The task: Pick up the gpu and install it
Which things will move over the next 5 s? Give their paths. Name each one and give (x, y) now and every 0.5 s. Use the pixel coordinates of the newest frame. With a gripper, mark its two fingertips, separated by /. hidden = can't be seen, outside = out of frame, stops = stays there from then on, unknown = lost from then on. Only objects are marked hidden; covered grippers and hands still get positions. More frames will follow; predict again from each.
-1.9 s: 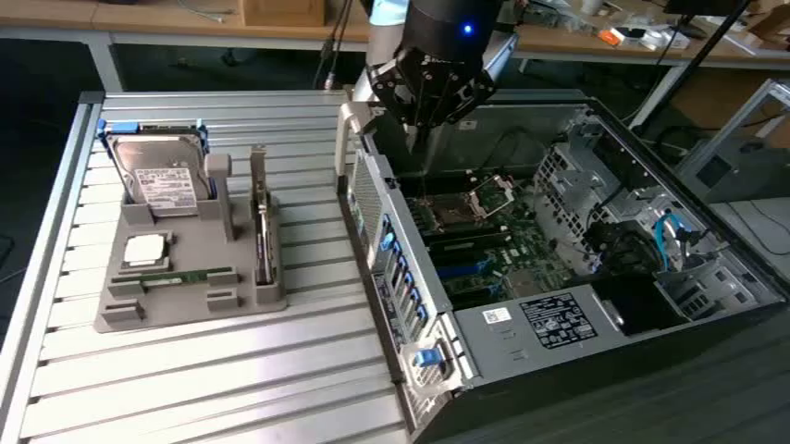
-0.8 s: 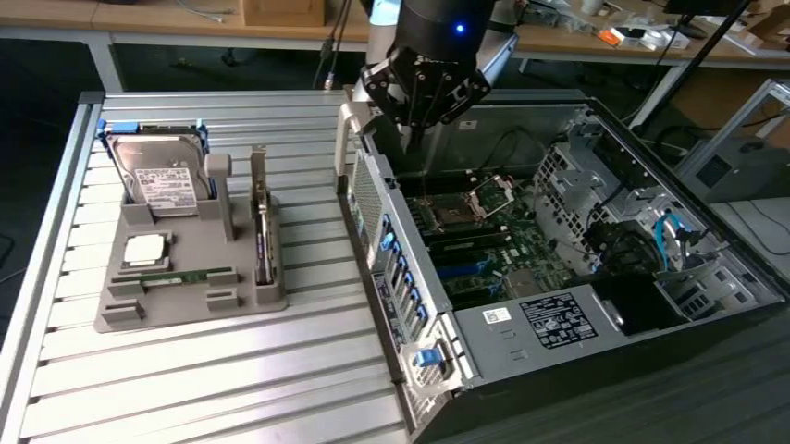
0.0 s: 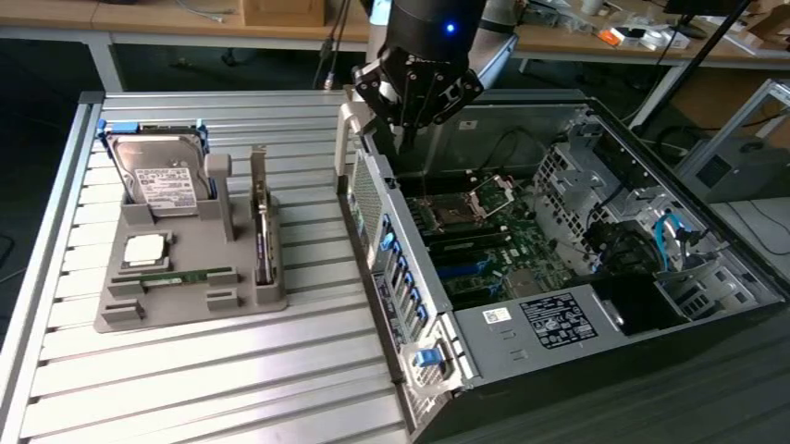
gripper: (402, 148)/(402, 148) (399, 148)/(399, 148) (397, 148)/(397, 148) (396, 148)/(396, 148) (395, 148)/(394, 148) (393, 148)/(392, 148) (391, 148)/(390, 148) (388, 148)/(388, 148) stops

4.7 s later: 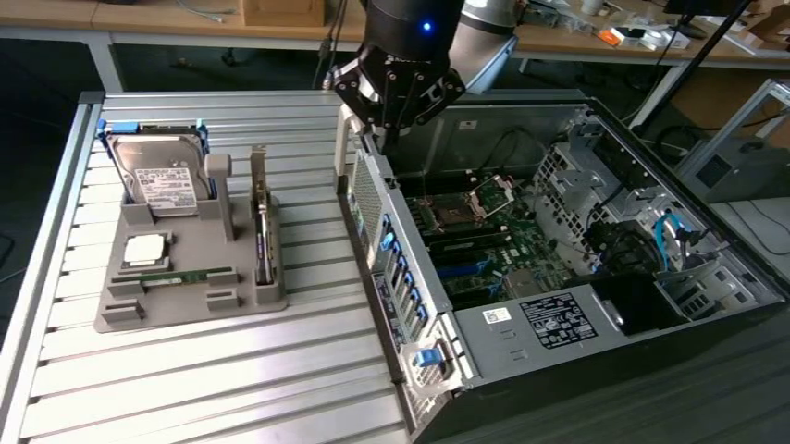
gripper: (385, 149)/(385, 149) (383, 149)/(382, 149) (371, 149)/(370, 149) (361, 150)/(360, 150) (358, 150)/(357, 150) (355, 150)/(354, 150) (352, 151)/(352, 151) (350, 151)/(350, 151) (347, 151)/(346, 151) stops

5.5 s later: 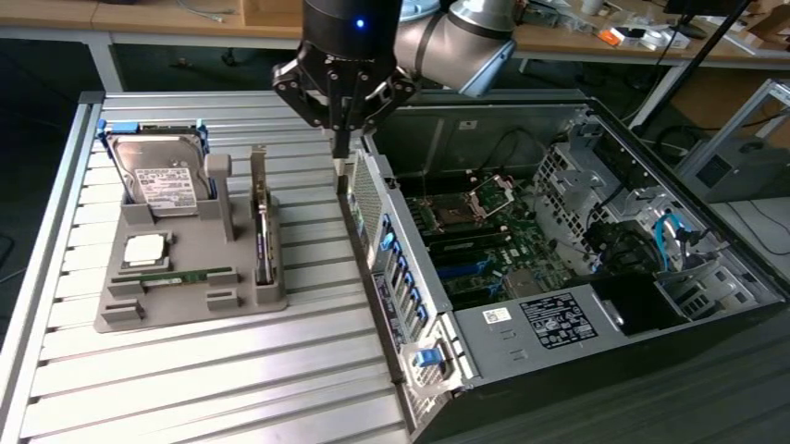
gripper: (339, 151)/(338, 151) (336, 151)/(336, 151) (334, 152)/(333, 152) (331, 152)/(331, 152) (328, 152)/(328, 152) (326, 152)/(325, 152) (322, 152)/(322, 152) (320, 152)/(320, 152) (318, 153)/(317, 153) (314, 153)/(314, 153) (311, 153)/(311, 153)

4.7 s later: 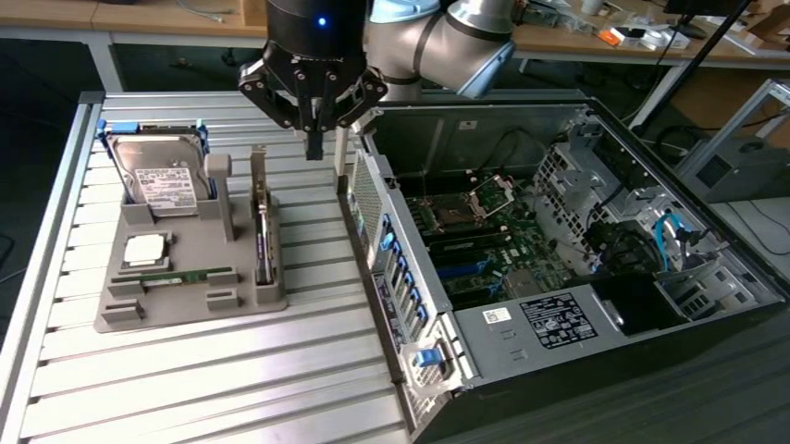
gripper: (313, 153)/(313, 153) (310, 153)/(310, 153) (307, 153)/(307, 153) (304, 153)/(304, 153) (300, 154)/(300, 154) (295, 154)/(295, 154) (292, 154)/(291, 154) (286, 154)/(286, 154) (278, 155)/(277, 155) (270, 155)/(269, 155) (268, 155)/(268, 155)

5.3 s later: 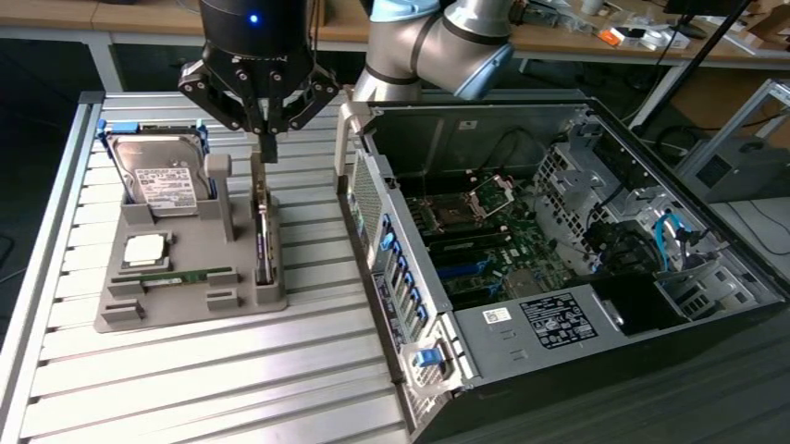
gripper: (268, 155)/(268, 155) (268, 155)/(268, 155) (278, 155)/(259, 156) (285, 155)/(251, 155) (285, 157)/(251, 158) (284, 161)/(251, 162) (284, 164)/(251, 165) (284, 167)/(251, 168) (284, 170)/(251, 171) stops

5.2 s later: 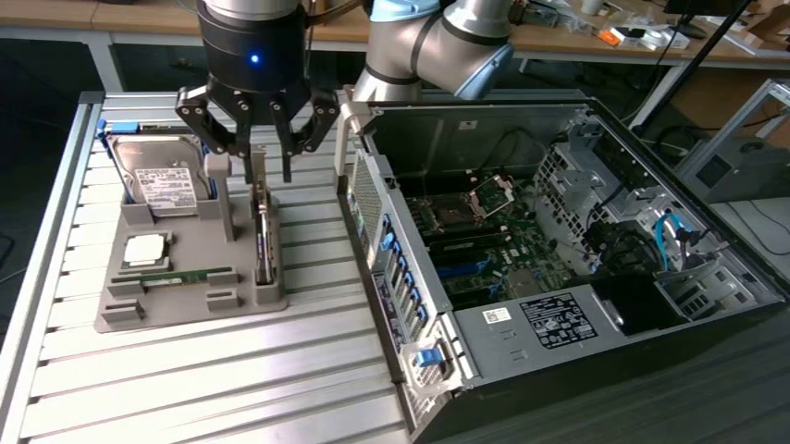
gripper: (284, 175)/(251, 176) (284, 177)/(252, 179) (284, 179)/(252, 180) (284, 181)/(252, 182) (284, 184)/(252, 185) (284, 186)/(252, 187) (284, 188)/(253, 190) (284, 190)/(253, 192) (284, 192)/(253, 194) stops

